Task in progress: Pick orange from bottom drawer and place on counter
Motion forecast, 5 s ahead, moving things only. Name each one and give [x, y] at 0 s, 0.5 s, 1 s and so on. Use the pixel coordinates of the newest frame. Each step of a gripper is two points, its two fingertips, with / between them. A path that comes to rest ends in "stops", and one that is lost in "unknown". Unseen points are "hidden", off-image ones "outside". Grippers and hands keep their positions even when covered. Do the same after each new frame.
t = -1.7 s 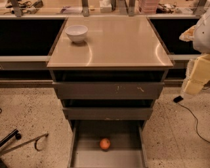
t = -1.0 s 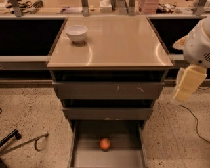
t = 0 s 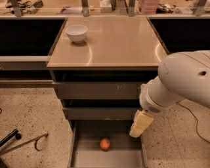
robot gripper with yellow fingers: [133, 136]/[142, 86] [130, 141]/[140, 91] [128, 147]/[139, 95] [116, 156]/[126, 113] [105, 160]/[115, 125] [103, 160]/[113, 125] [98, 160]/[106, 125] [97, 159]/[103, 126] [98, 156]/[105, 127] [98, 155]/[105, 127] [98, 154]/[105, 128]

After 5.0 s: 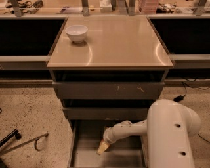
orange: [105, 144] [105, 144] [105, 144] [105, 144] [105, 144] [104, 146] [104, 147] [105, 147] [105, 144] [106, 141] [106, 136]
robot gripper with yellow fingers: [98, 154]/[105, 128] [99, 155]/[106, 130] [100, 156]/[106, 132] [99, 157]/[106, 134] [98, 155]/[105, 135] [99, 152]/[102, 139] [99, 152]/[102, 139] [100, 152]/[102, 140] [100, 149]/[102, 137] [100, 145]/[102, 133] [100, 141]/[102, 129]

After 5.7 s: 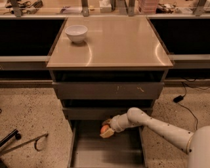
orange: [106, 131] [106, 123] [106, 116] [105, 111] [107, 105] [109, 92] [110, 81] [110, 72] [110, 67] [112, 61] [116, 54]
robot gripper with yellow fingers: [101, 136]/[102, 124] [100, 129]/[102, 116] [100, 122]/[101, 109] [99, 117]/[101, 104] [101, 112]/[102, 98] [103, 101]/[103, 85] [105, 90]/[104, 72] [105, 81]/[104, 62] [106, 76]/[104, 58] [107, 71]/[105, 52] [111, 63]/[111, 44]

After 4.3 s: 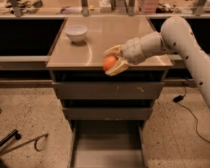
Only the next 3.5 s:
orange: [111, 64] [115, 56] [119, 49] [120, 47] [120, 47] [123, 47] [125, 46] [127, 46]
robot gripper with yellow fingers: [106, 73]/[104, 55] [110, 65]/[109, 47] [114, 57]/[115, 39] [114, 55]/[115, 38] [115, 55]/[116, 37] [115, 57]/[118, 33] [116, 59]/[119, 29] [116, 60]/[120, 26]

